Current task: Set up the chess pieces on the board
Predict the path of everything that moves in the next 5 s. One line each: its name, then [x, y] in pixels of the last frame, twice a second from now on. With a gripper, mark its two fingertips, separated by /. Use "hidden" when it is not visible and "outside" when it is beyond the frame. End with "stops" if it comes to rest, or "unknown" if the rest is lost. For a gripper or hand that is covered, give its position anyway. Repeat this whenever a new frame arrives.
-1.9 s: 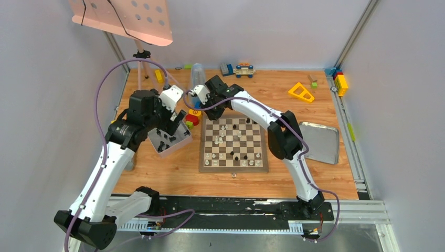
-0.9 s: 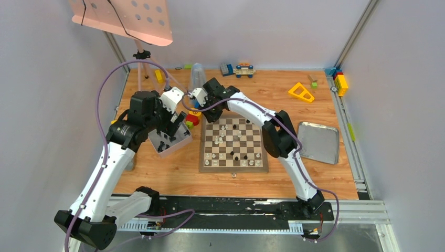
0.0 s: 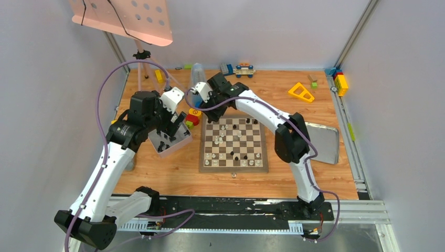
robot's right gripper: [212, 119]/[217, 112] [233, 125]/[237, 119] [233, 127]/[237, 122] [233, 134]/[237, 127] [231, 156]/[234, 149] [231, 156]/[233, 151] [230, 151]/[230, 151] [246, 132]/[247, 131] [255, 127]/[256, 127] stops

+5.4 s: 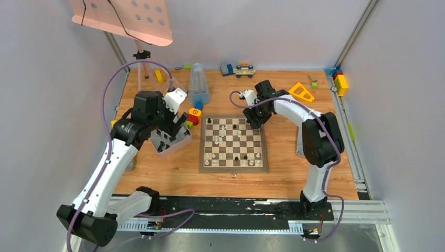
black chess pawn: [245, 157] [245, 157] [245, 157] [245, 157] [245, 157] hidden hidden hidden [249, 126] [249, 126] hidden
robot's right gripper: [253, 128]/[258, 123] [245, 138]/[250, 131] [243, 153]/[247, 148] [244, 156]/[246, 152] [245, 158]/[247, 155] [247, 148]/[248, 147] [249, 121]/[250, 121] [249, 125]/[249, 124] [248, 127]/[249, 126] [247, 128]/[251, 124] [239, 144]/[243, 136]

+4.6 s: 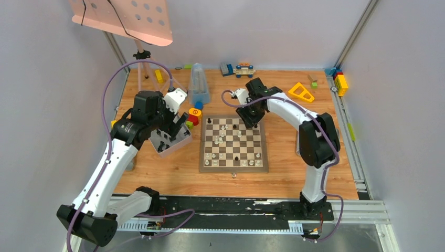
black chess pawn: [236, 159] [236, 159] [236, 159] [236, 159] hidden hidden [242, 126] stops
robot's right gripper: [247, 127]/[251, 123] [238, 156]/[241, 148] [235, 161]/[238, 153] [237, 156]/[237, 155] [243, 120]/[243, 119] [242, 125]/[243, 125] [242, 126]/[242, 126] [240, 128]/[244, 124] [232, 121]/[235, 116] [226, 123]/[229, 120] [226, 124]/[228, 121]

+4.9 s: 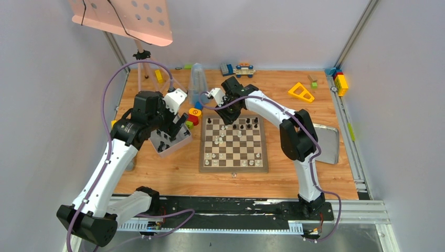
white chess pawn: [225, 127] [225, 127] [225, 127] [225, 127] hidden hidden hidden hidden hidden hidden [250, 156]
robot's left gripper: [163, 111]/[180, 125] [164, 112]/[180, 125] [164, 112]/[180, 125] [163, 112]/[180, 125] [163, 112]/[180, 125] [165, 112]/[181, 126] [165, 112]/[182, 126] [165, 112]/[182, 126] [165, 112]/[182, 126] [171, 115]/[185, 130] [195, 122]/[205, 136]
robot's right gripper: [226, 124]/[228, 121] [226, 125]/[228, 122] [226, 127]/[228, 125] [226, 127]/[227, 126] [235, 131]/[236, 130] [249, 154]/[249, 153] [248, 154]/[249, 153] [249, 155]/[249, 154] [249, 157]/[250, 155] [247, 155]/[251, 148] [253, 129]/[259, 123]

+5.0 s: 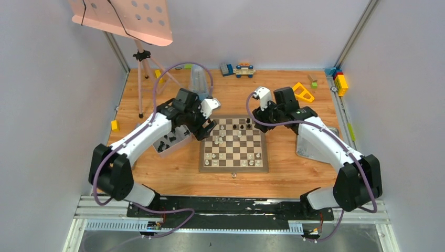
white chess pawn: [222, 127] [222, 127] [222, 127] [222, 127] hidden hidden hidden hidden hidden [243, 157] [243, 157]
robot's left gripper: [199, 121]/[209, 136] [219, 115]/[226, 125] [221, 124]/[226, 130] [223, 126]/[225, 128] [227, 123]/[227, 124] [244, 144]/[244, 145] [244, 155]/[244, 156] [245, 156]/[245, 157] [245, 157]/[245, 159] [245, 155]/[245, 158] [245, 149]/[245, 157]
robot's right gripper: [256, 127]/[262, 121] [263, 123]/[268, 120] [263, 124]/[267, 121] [264, 124]/[266, 121] [269, 121]/[275, 118] [279, 119]/[285, 117] stops

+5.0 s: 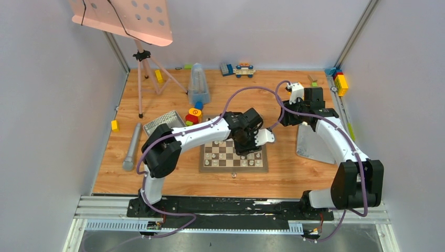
white chess pawn: hidden [223, 133] [223, 133] hidden hidden hidden hidden hidden hidden [236, 156] [236, 156]
robot's left gripper: [245, 147]/[246, 156] [227, 121]/[232, 130] [222, 128]/[226, 135] [223, 133]/[225, 136] [226, 132]/[227, 133] [229, 136]/[230, 137] [238, 151]/[238, 151] [239, 154]/[239, 154] [238, 155]/[238, 156] [237, 153]/[238, 158] [227, 131]/[230, 139]

